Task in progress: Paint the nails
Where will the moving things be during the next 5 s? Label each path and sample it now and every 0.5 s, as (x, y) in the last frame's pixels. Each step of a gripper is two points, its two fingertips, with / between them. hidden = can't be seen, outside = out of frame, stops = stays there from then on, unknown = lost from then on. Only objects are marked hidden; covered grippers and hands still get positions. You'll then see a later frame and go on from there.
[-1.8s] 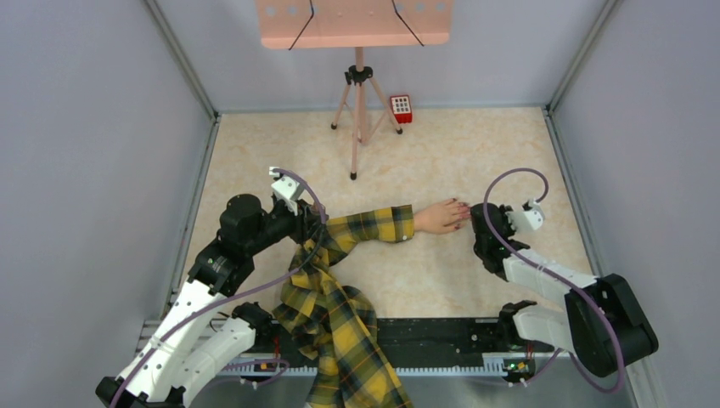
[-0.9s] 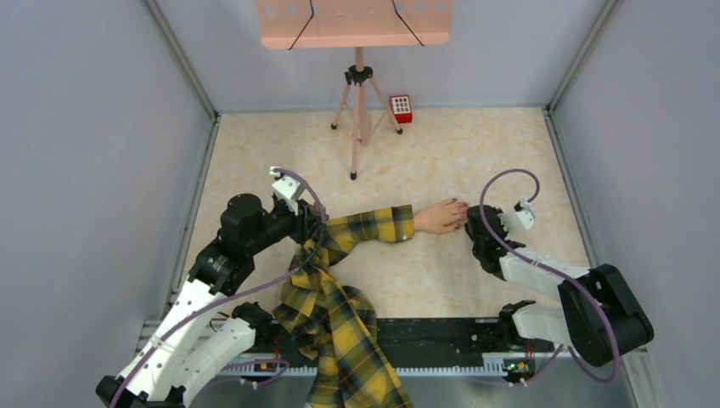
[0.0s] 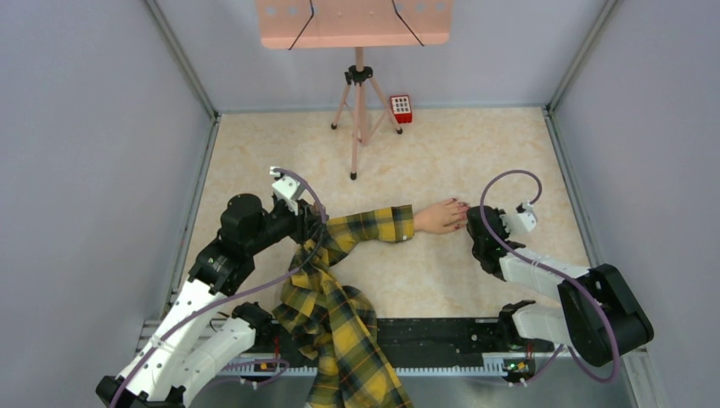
nail polish bottle: (318, 210) (318, 210) (318, 210) (318, 210) (318, 210) (321, 209) (344, 220) (363, 235) (360, 248) stops
white-capped polish brush: (469, 222) (469, 221) (469, 219) (469, 218) (480, 216) (493, 210) (463, 208) (423, 212) (387, 226) (377, 227) (372, 227)
robot's left gripper: (321, 211)/(327, 216) (321, 211)/(327, 216) (321, 211)/(327, 216) (321, 211)/(327, 216) (320, 211)/(327, 215) (323, 210)/(329, 215) (344, 206)/(349, 212) (374, 250)/(373, 257) (368, 256)/(368, 264) stops
robot's right gripper: (478, 219)/(479, 220) (479, 218)/(480, 220) (480, 218)/(481, 220) (482, 217)/(483, 219) (493, 211)/(494, 213) (510, 202)/(511, 203) (469, 192)/(471, 193) (413, 207)/(414, 206) (383, 220)/(383, 218) (371, 222)/(370, 220) (367, 223)/(367, 221)

